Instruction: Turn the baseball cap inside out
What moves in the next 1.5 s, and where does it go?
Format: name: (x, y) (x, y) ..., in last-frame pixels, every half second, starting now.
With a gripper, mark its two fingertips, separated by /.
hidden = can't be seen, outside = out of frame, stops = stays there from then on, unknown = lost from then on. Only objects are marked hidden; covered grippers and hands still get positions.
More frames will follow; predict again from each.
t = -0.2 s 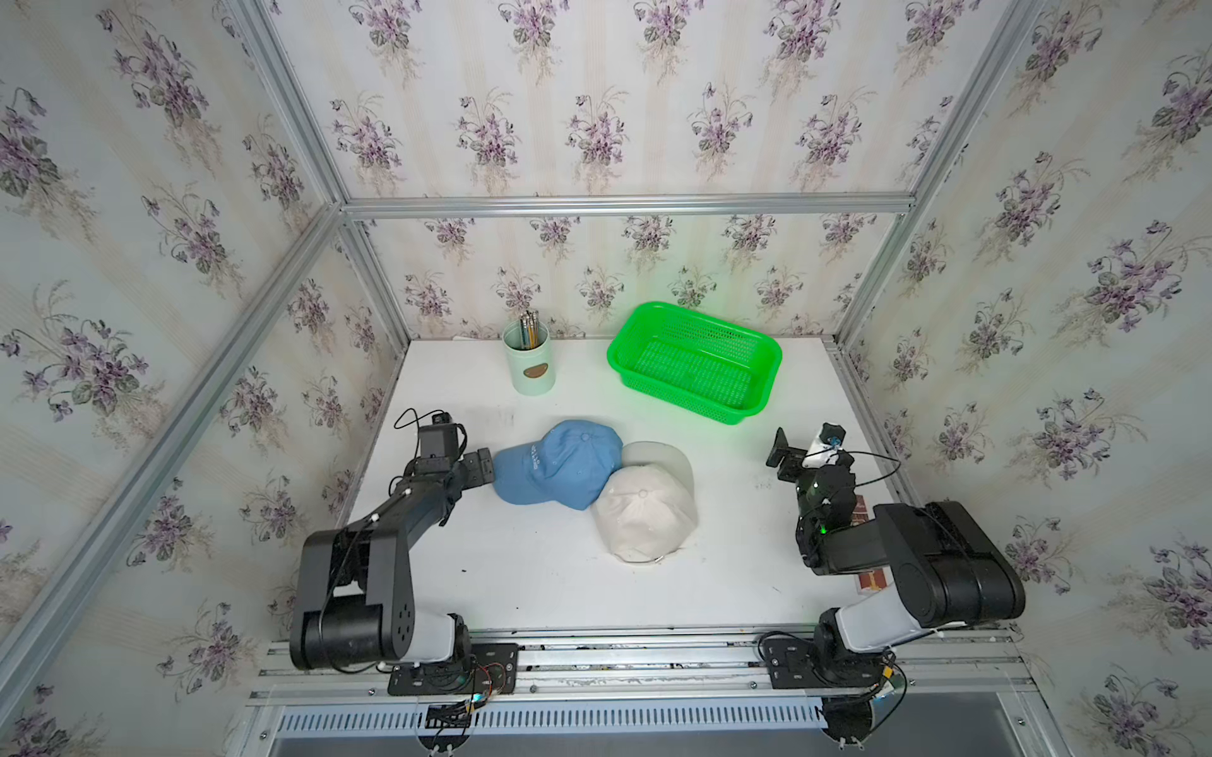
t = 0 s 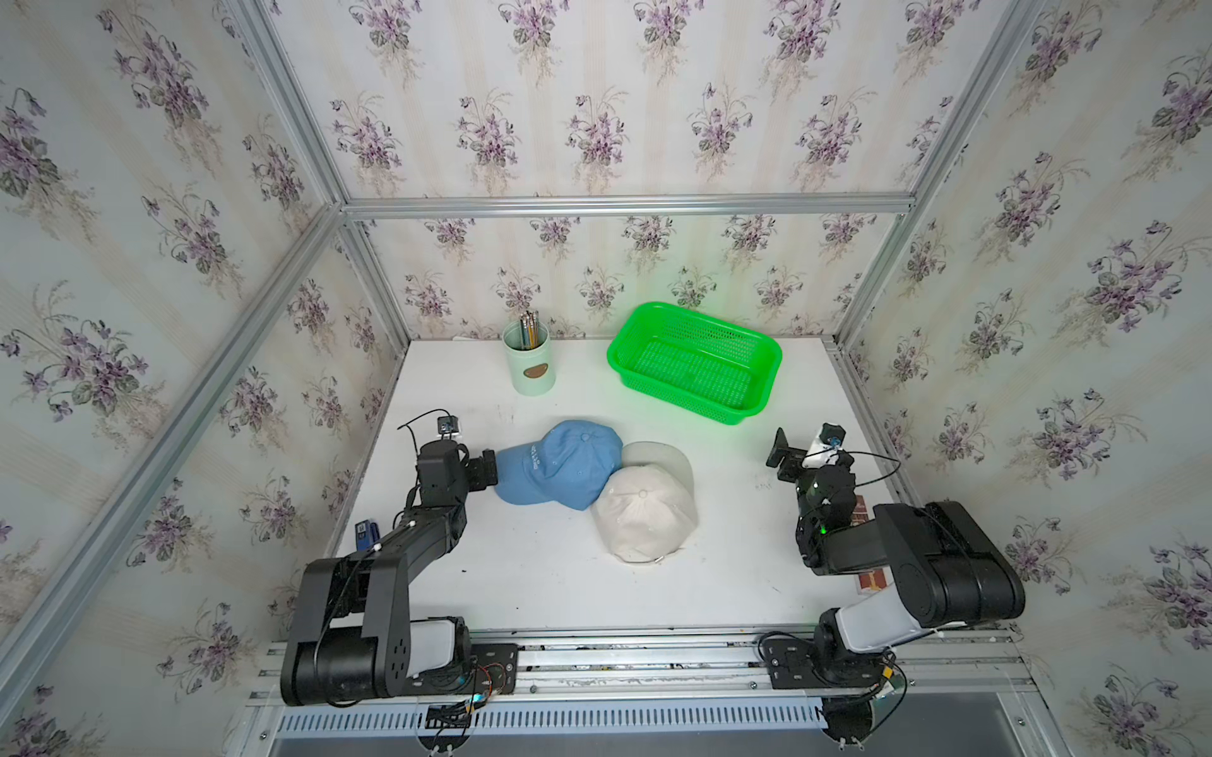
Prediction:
robot's left gripper: (442, 458)/(489, 453) (462, 439)/(507, 442) stops

